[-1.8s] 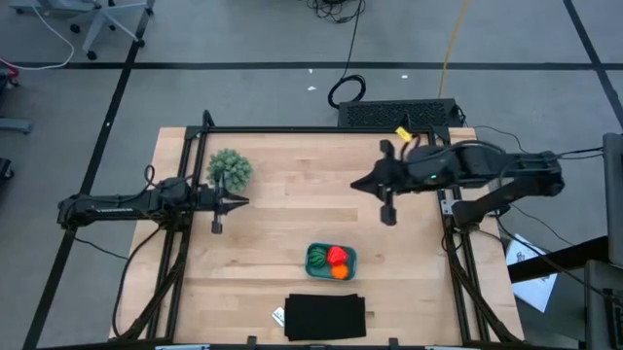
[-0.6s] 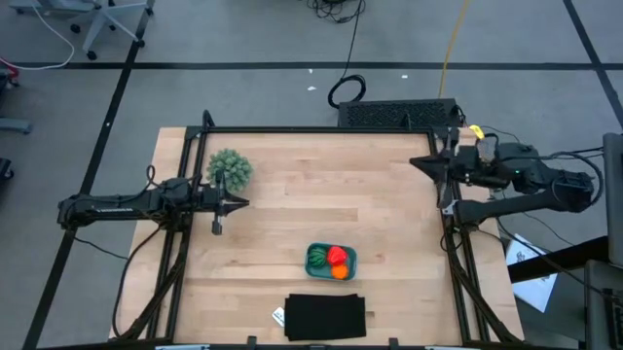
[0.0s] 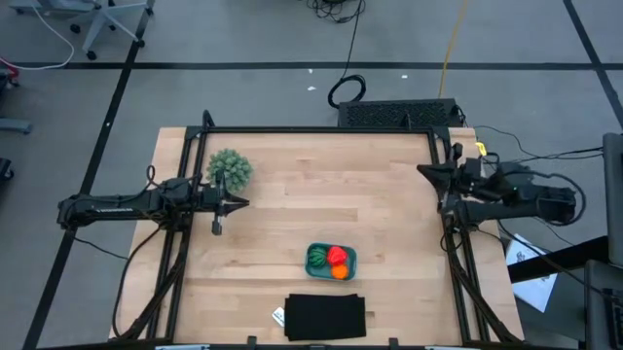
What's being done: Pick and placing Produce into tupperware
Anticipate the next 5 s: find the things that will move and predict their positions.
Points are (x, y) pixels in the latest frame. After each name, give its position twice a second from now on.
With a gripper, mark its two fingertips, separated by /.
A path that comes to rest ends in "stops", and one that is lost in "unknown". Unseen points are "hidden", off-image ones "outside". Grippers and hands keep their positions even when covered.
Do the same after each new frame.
robot's right gripper: (420, 166)/(420, 166) (408, 167)/(408, 167) (398, 176)/(398, 176) (395, 182)/(395, 182) (389, 188)/(389, 188) (388, 191)/(388, 191) (392, 193)/(392, 193) (397, 192)/(397, 192) (395, 207)/(395, 207) (395, 213)/(395, 213) (391, 213)/(391, 213)

